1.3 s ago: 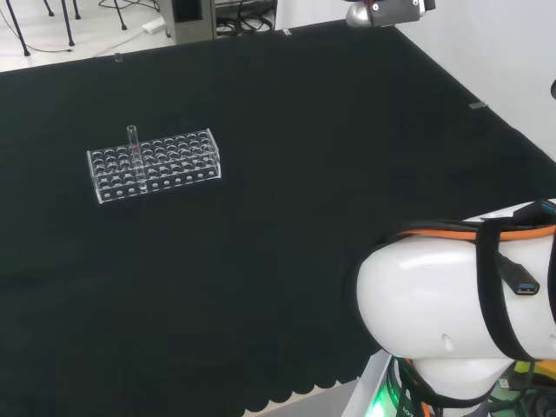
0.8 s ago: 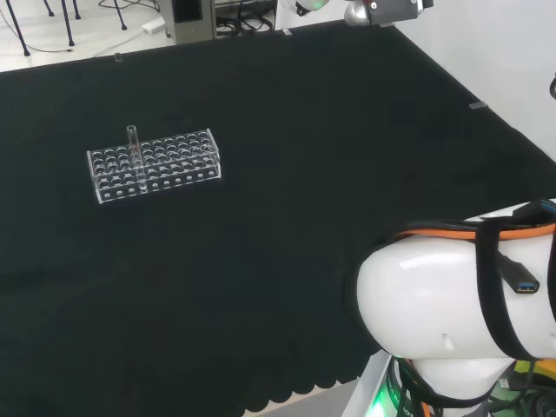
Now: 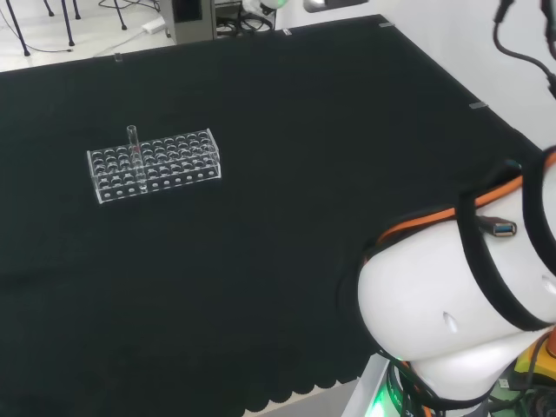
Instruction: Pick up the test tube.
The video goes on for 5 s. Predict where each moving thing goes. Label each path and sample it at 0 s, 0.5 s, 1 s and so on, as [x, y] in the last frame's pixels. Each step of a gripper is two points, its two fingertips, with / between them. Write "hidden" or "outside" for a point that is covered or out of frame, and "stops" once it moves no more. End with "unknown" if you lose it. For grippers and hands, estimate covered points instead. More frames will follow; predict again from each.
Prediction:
robot gripper: [252, 9]/[243, 0] [216, 21]/[206, 0] [190, 49]/[177, 17] [168, 75]/[155, 42] [149, 99]/[135, 69] [136, 123]/[122, 96] [129, 145]/[114, 122] [132, 148]/[121, 130] [132, 146]/[124, 130] [128, 148]/[121, 133] [129, 149]/[123, 136]

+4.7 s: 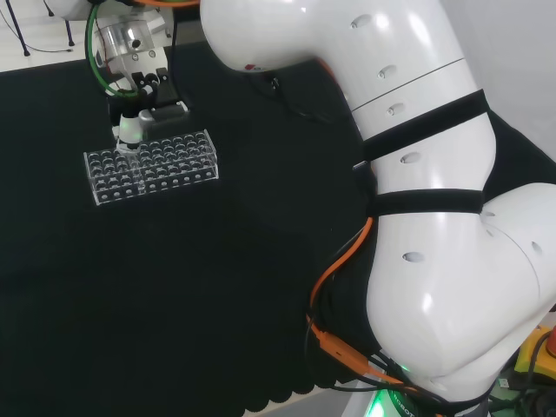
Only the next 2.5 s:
clear glass test tube: [134, 162] [134, 160] [132, 153] [129, 146] [128, 130] [129, 118]
robot gripper: [127, 149]/[120, 134] [130, 148]/[123, 135] [129, 140]/[119, 128] [126, 131]/[114, 119] [127, 116]/[114, 104] [129, 105]/[115, 92]

